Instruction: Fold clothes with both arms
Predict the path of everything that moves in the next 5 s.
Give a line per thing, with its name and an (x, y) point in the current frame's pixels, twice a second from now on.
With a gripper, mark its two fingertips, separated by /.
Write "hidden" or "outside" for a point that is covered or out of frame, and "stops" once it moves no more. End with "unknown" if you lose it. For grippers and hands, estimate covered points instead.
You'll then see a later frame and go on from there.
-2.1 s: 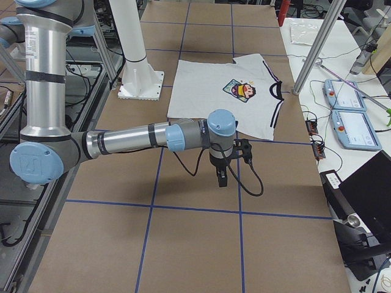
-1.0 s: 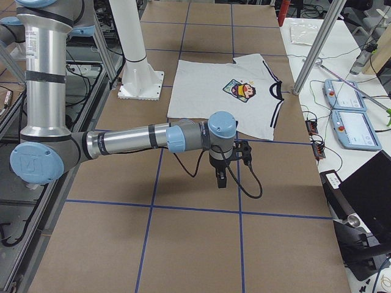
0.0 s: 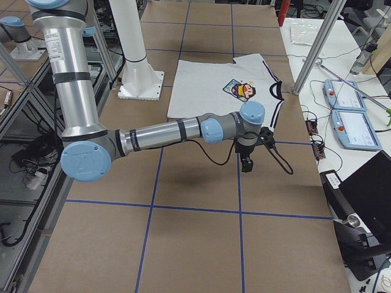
robot's right gripper: (236, 154)/(243, 171) (257, 147)/(263, 163) (264, 136)/(268, 148) (270, 130)/(270, 140) (276, 131)/(274, 141) (276, 133)/(274, 142) (274, 134)/(272, 142) (273, 136)/(272, 142) (274, 136)/(274, 136) (269, 122)/(269, 122) (264, 106)/(264, 106)

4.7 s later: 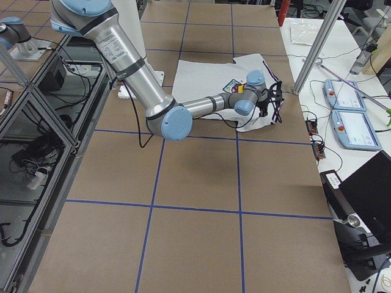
robot's left gripper: outside outside outside outside (238, 10)/(236, 14) (244, 32)/(245, 36) (252, 43)/(253, 47) (256, 50)/(258, 54) (257, 53)/(259, 56) stops
robot's right gripper: (266, 115)/(266, 115) (266, 103)/(265, 103) (268, 103)/(268, 104) (268, 93)/(266, 103) (256, 91)/(254, 104) (249, 93)/(246, 108) (251, 99)/(248, 115) (253, 101)/(250, 117) stops

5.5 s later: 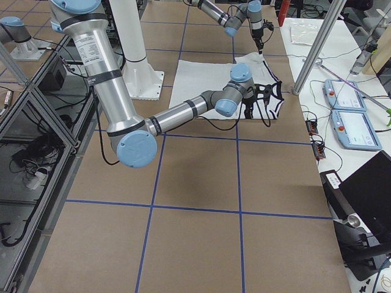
robot's left gripper: (260, 56)/(260, 56) (258, 67)/(258, 67) (264, 69)/(264, 69) (264, 68)/(266, 69) (252, 61)/(255, 63) (236, 49)/(238, 50) (232, 47)/(235, 48) (231, 47)/(233, 48) stops
robot's right gripper: (254, 102)/(251, 117) (254, 104)/(251, 120) (253, 104)/(250, 119) (253, 103)/(249, 118) (235, 102)/(230, 117) (210, 105)/(203, 118) (188, 100)/(178, 109) (180, 102)/(170, 110) (174, 108)/(165, 115) (173, 111)/(165, 117) (171, 114)/(166, 117)

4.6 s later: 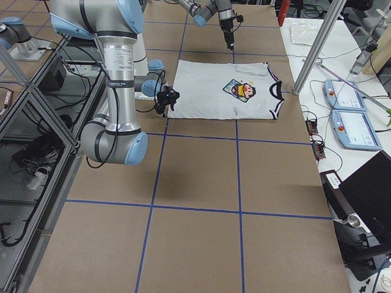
robot's left gripper: (230, 49)/(232, 50) (230, 49)/(232, 50) (230, 49)/(232, 50) (223, 53)/(226, 54) (201, 52)/(204, 54) (187, 56)/(190, 59) (183, 58)/(186, 61) (182, 59)/(185, 63) (180, 60)/(183, 63) (180, 62)/(181, 63) (180, 60)/(180, 60)
robot's right gripper: (172, 111)/(165, 117) (171, 114)/(166, 117) (170, 115)/(168, 117) (169, 113)/(169, 114) (171, 111)/(171, 111) (171, 109)/(171, 109) stops

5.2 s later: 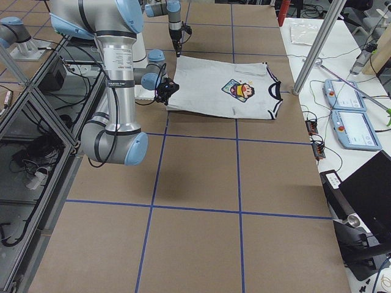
white cartoon-print T-shirt: (224, 89) (217, 87) (218, 88) (219, 88) (224, 89) (231, 90) (235, 90) (237, 90) stops
robot's left gripper: (178, 57)/(178, 57) (171, 51)/(171, 51) (168, 45)/(169, 45) (185, 45)/(185, 46) (211, 48)/(211, 48) (228, 52)/(228, 52) (239, 56)/(239, 56) (245, 58)/(246, 58) (247, 58)/(247, 58) (249, 57)/(249, 57) (251, 52)/(252, 54)
robot's right gripper: (166, 104)/(166, 104) (157, 99)/(157, 99) (158, 95)/(157, 95) (176, 91)/(176, 92) (204, 96)/(204, 96) (227, 102)/(227, 102) (245, 109)/(245, 109) (254, 112)/(254, 112) (257, 113)/(257, 113) (258, 112)/(257, 112) (258, 104)/(253, 110)

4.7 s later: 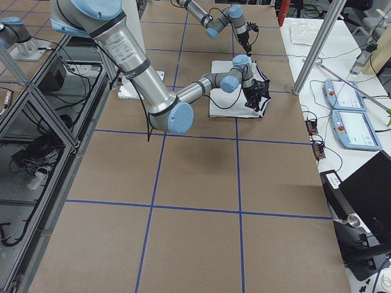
white cartoon-print T-shirt: (239, 89) (239, 89) (239, 89) (239, 89) (239, 89) (238, 89) (237, 89) (234, 90) (215, 95) (198, 100) (190, 102)
robot's left gripper: (249, 55)/(250, 56) (251, 51)/(253, 53) (250, 52)/(252, 53) (249, 51)/(252, 53) (249, 51)/(251, 53) (248, 51)/(250, 52) (248, 50)/(250, 52) (248, 50)/(250, 51) (242, 46)/(244, 47) (229, 47)/(231, 48) (212, 47)/(217, 48)
robot's right gripper: (258, 110)/(257, 111) (251, 101)/(244, 110) (232, 102)/(223, 113) (220, 110)/(210, 119) (215, 111)/(209, 117) (211, 112)/(211, 112) (211, 110)/(211, 110) (205, 108)/(205, 108) (181, 102)/(181, 102) (146, 100)/(146, 100) (138, 98)/(138, 98)

